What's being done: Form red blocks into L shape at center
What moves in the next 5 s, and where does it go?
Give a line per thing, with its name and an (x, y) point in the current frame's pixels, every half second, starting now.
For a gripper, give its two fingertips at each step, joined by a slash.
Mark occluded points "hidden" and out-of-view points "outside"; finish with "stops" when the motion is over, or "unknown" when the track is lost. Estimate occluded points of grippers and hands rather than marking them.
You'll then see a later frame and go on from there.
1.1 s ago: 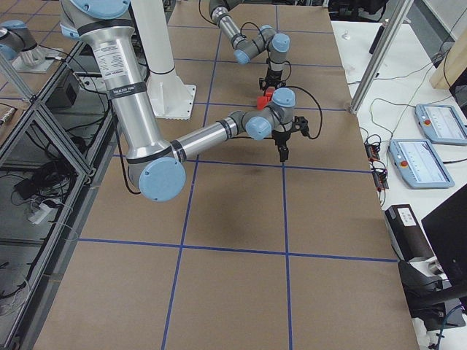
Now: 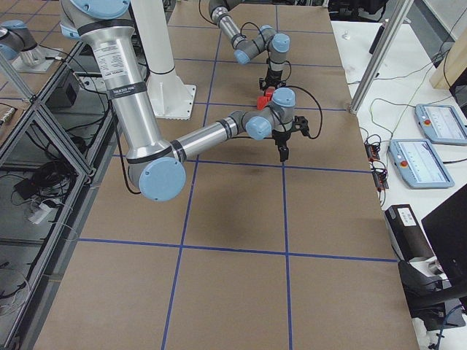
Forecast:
robot's left gripper: (264, 96)/(274, 97) (265, 95)/(274, 96) (266, 95)/(276, 96) (265, 94)/(279, 95) (267, 86)/(283, 88) (271, 71)/(286, 76) (276, 42)/(284, 50) (278, 15)/(280, 24) outside/(274, 7) outside outside
robot's right gripper: (278, 145)/(282, 160) (278, 145)/(282, 161) (278, 146)/(282, 161) (278, 146)/(282, 161) (278, 145)/(283, 160) (283, 148)/(288, 163) (293, 165)/(297, 182) (302, 199)/(306, 222) (291, 226)/(293, 253) (283, 236)/(282, 263) (280, 228)/(279, 256)

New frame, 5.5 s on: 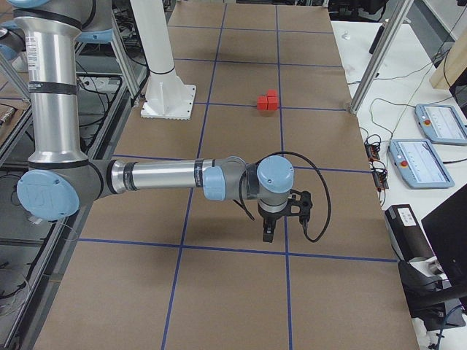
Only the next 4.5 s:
robot's right gripper: (271, 210)/(268, 236) (262, 209)/(261, 234) (252, 217)/(251, 242) (256, 213)/(255, 238) stops

